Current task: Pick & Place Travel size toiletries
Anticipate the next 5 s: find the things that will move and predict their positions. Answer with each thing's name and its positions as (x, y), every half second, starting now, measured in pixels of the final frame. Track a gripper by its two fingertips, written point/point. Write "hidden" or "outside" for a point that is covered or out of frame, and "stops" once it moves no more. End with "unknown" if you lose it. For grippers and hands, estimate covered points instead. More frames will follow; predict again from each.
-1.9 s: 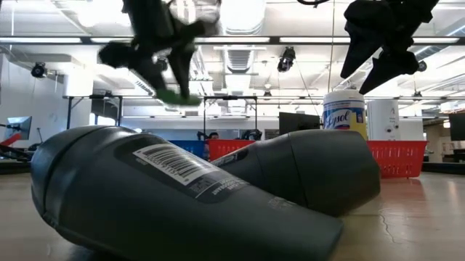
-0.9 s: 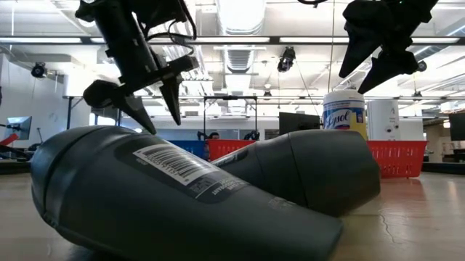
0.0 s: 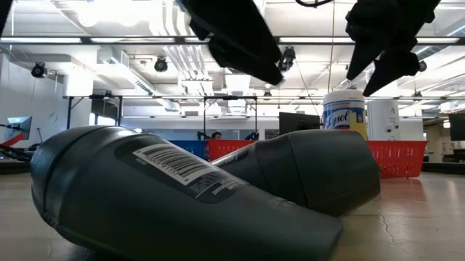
green travel case: hidden hidden hidden hidden hidden hidden (260, 87) (218, 116) (191, 135) hidden hidden
robot's left gripper: (285, 55)/(285, 30) (302, 83)/(293, 64) (299, 122)/(283, 115) (301, 133)/(284, 129) (289, 157)/(269, 158) (282, 157)/(275, 155) (240, 72)/(254, 65) (173, 106)/(191, 100) (186, 133)/(205, 124) (191, 118)/(213, 105) (207, 92)/(233, 67)
robot's right gripper: (349, 79)/(364, 95) (364, 83)/(377, 97) (365, 85)/(378, 99) (366, 87)/(379, 100) (365, 87)/(379, 100) (365, 87)/(379, 101) (366, 90)/(380, 103) (361, 89)/(374, 101) stops

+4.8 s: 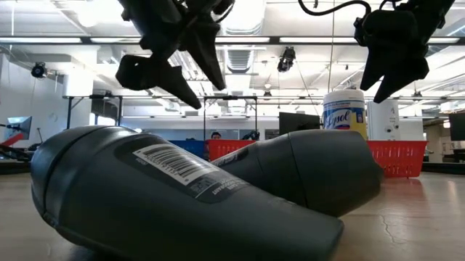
dark gray deodorant bottle: hidden hidden hidden hidden hidden (230, 56) (261, 58) (273, 54) (280, 51) (284, 51) (285, 53)
dark gray deodorant bottle: (287, 174) (287, 174) (287, 174) (293, 175) (298, 176) stops
robot's left gripper: (207, 90)/(228, 69) (175, 107)/(201, 84) (156, 129)/(195, 102) (154, 174)/(185, 163) (164, 162)/(179, 157) (238, 58)/(252, 46) (262, 55)/(272, 48) (270, 51)/(277, 48) (283, 40)/(292, 35) (281, 48)/(289, 43) (284, 47)/(292, 43)
robot's right gripper: (362, 90)/(375, 102) (363, 90)/(376, 103) (365, 90)/(377, 103) (366, 92)/(378, 104) (370, 92)/(381, 106) (345, 55)/(355, 88) (309, 24)/(321, 66) (291, 27)/(306, 69) (283, 30)/(299, 72) (285, 34)/(298, 68) (289, 40)/(296, 60)

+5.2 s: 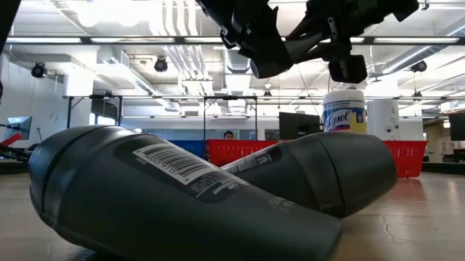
dark gray deodorant bottle: (285, 54) (294, 82) (304, 111) (302, 131) (293, 138) (290, 141) stops
dark gray deodorant bottle: (177, 199) (177, 199) (177, 199) (177, 199) (177, 199) (177, 199) (177, 199) (171, 200) (190, 202) (163, 133) (203, 9)
dark gray deodorant bottle: (301, 176) (300, 176) (300, 176) (299, 176) (299, 176) (299, 176) (299, 176) (302, 176) (327, 178) (327, 178) (333, 176)
robot's left gripper: (282, 51)/(291, 46) (231, 68)/(241, 58) (164, 83)/(177, 68) (151, 86)/(164, 69) (144, 86)/(148, 65) (168, 68)/(131, 24) (182, 93)/(94, 13) (170, 166)/(42, 124) (205, 158)/(112, 123) (171, 119)/(134, 90) (216, 14)/outside
robot's right gripper: (290, 44)/(295, 58) (302, 78)/(308, 87) (313, 112)/(320, 116) (296, 129)/(307, 131) (288, 115)/(304, 118) (313, 85)/(325, 95) (340, 83)/(352, 95) (343, 93)/(355, 102) (347, 97)/(359, 106) (345, 80)/(356, 95) outside/(296, 38)

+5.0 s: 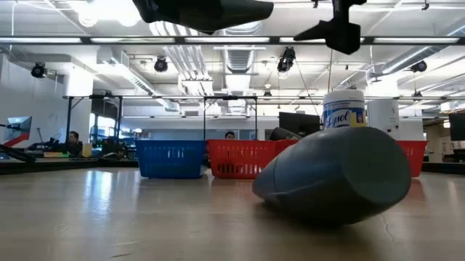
dark gray deodorant bottle: (203, 9) (220, 2) (234, 0) (236, 1) (237, 0) (237, 0) (263, 26) (302, 84) (302, 119) (303, 121) hidden
robot's left gripper: (216, 14)/outside (232, 9)/outside (248, 3)/outside (250, 2)/outside (251, 1)/outside outside (247, 9)/outside (220, 45)/(234, 27) stops
robot's right gripper: outside/(296, 38) outside/(291, 29) outside/(280, 18) outside/(275, 14) outside/(272, 12) outside/(271, 11) (268, 3)/(271, 18) (310, 79)/(316, 85) (296, 107)/(302, 111) (299, 105)/(305, 111) (298, 118)/(311, 126)

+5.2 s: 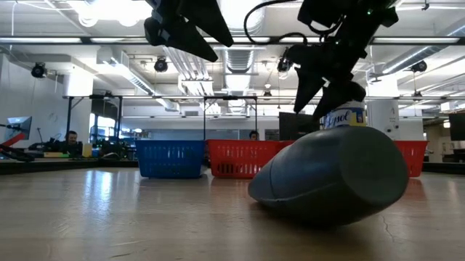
dark gray deodorant bottle: (330, 176) (330, 176) (323, 176) (315, 176) (306, 158) (289, 83) (289, 110) (291, 134) (286, 145) stops
robot's left gripper: (219, 46)/(234, 28) (231, 54)/(236, 35) (310, 75)/(279, 53) (347, 112)/(292, 101) (319, 156)/(292, 150) (279, 75)/(295, 61) (287, 111)/(303, 95) (289, 121)/(312, 101) (263, 85)/(283, 64) (207, 61)/(228, 34) (186, 54)/(211, 22)
robot's right gripper: (296, 112)/(311, 120) (316, 98)/(326, 112) (403, 81)/(403, 97) (434, 68)/(435, 91) (431, 73)/(431, 92) (384, 53)/(397, 72) (375, 59)/(391, 77) (387, 60)/(400, 81) (424, 65)/(404, 86) (399, 93)/(356, 109) (387, 145)/(332, 148)

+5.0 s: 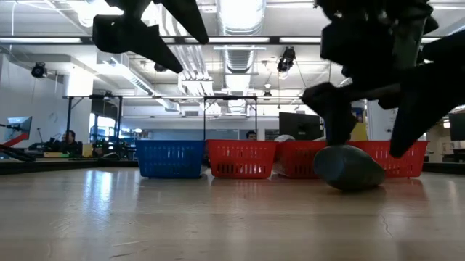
dark gray deodorant bottle: (349, 167) (357, 152) (339, 145) (321, 138) (312, 135) stops
robot's left gripper: (187, 54)/(211, 22) (189, 50)/(213, 21) (187, 40)/(207, 18) (212, 25)/outside (239, 15)/outside (177, 40)/(180, 23) (104, 57)/(116, 45) (59, 69)/(80, 66) (55, 75)/(77, 73) (10, 100)/(41, 101) (13, 90)/(43, 88)
robot's right gripper: (387, 149)/(332, 151) (374, 161)/(346, 167) (305, 94)/(318, 106) (296, 113)/(315, 128) (301, 79)/(322, 101) (300, 76)/(319, 97) (298, 87)/(316, 104) (295, 84)/(313, 100) stops

